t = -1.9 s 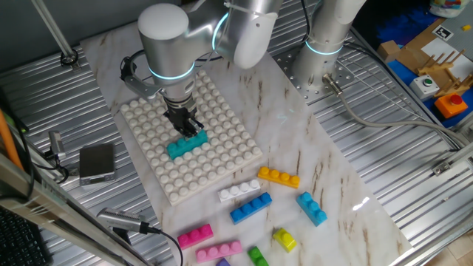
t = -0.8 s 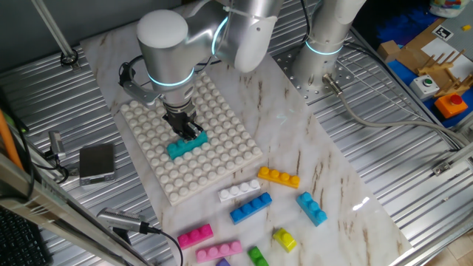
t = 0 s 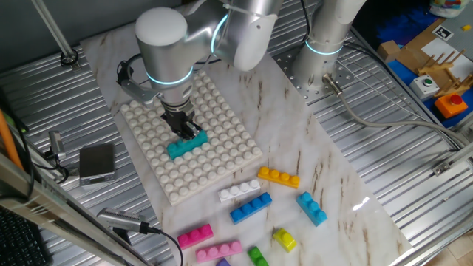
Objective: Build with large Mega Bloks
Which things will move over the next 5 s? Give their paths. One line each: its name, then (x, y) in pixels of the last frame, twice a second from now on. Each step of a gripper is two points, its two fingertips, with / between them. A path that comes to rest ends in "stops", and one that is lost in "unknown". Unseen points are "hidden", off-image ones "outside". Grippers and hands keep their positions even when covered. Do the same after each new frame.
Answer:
gripper: (183, 140)/(183, 140) (181, 142)/(181, 142) (182, 143)/(182, 143) (183, 139)/(183, 139) (188, 138)/(188, 138) (187, 140)/(187, 140) (187, 139)/(187, 139) (182, 138)/(182, 138) (174, 141)/(174, 141) stops

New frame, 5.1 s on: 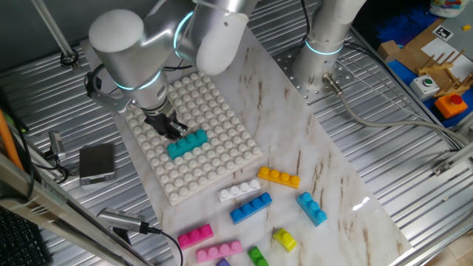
gripper: (174, 140)/(174, 140) (181, 157)/(181, 157) (195, 174)/(195, 174) (195, 175)/(195, 175) (195, 175)/(195, 175) (209, 181)/(209, 181) (232, 193)/(232, 193) (235, 193)/(235, 193) stops

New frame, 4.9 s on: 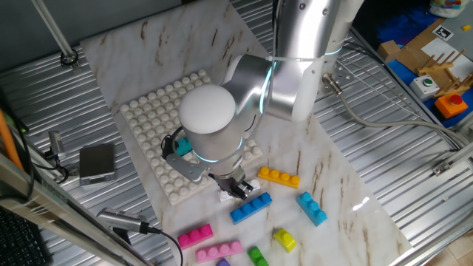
blue four-stud block: (251, 208) (251, 208) (251, 208) (251, 208) (251, 208) (251, 208) (251, 209) (251, 209) (238, 197) (232, 190) (231, 190)
gripper: (235, 194)/(235, 194) (243, 196)/(243, 196) (252, 205)/(247, 198) (257, 213)/(244, 197) (260, 215)/(247, 200) (256, 214)/(247, 204) (255, 214)/(247, 205) (254, 211)/(248, 204) (242, 198)/(236, 192) (234, 193)/(228, 187) (235, 193)/(227, 188)

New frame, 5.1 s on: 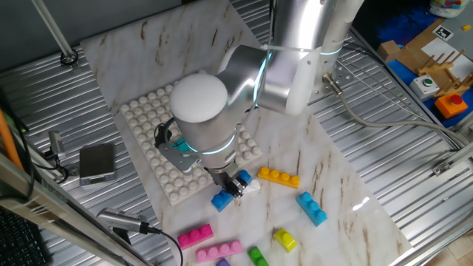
blue four-stud block: (231, 190) (231, 190) (231, 190) (230, 188) (214, 169) (206, 156) (205, 155) (201, 150) (189, 141) (183, 133) (184, 132)
gripper: (235, 194)/(227, 188) (234, 194)/(228, 187) (234, 193)/(228, 186) (234, 193)/(228, 186) (218, 175)/(212, 168) (207, 159)/(201, 153) (209, 159)/(202, 153) (207, 159)/(201, 152) (189, 142)/(184, 136) (183, 136)/(178, 129) (186, 135)/(181, 129)

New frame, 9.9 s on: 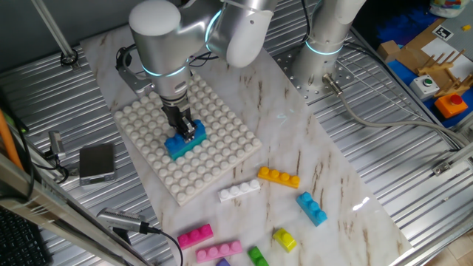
gripper: (186, 140)/(181, 134) (186, 140)/(180, 135) (186, 140)/(181, 135) (186, 140)/(180, 135) (186, 140)/(180, 134) (186, 140)/(181, 134) (188, 141)/(178, 132) (196, 140)/(178, 125) (191, 139)/(179, 128) (183, 135)/(182, 135) (182, 135)/(182, 135)

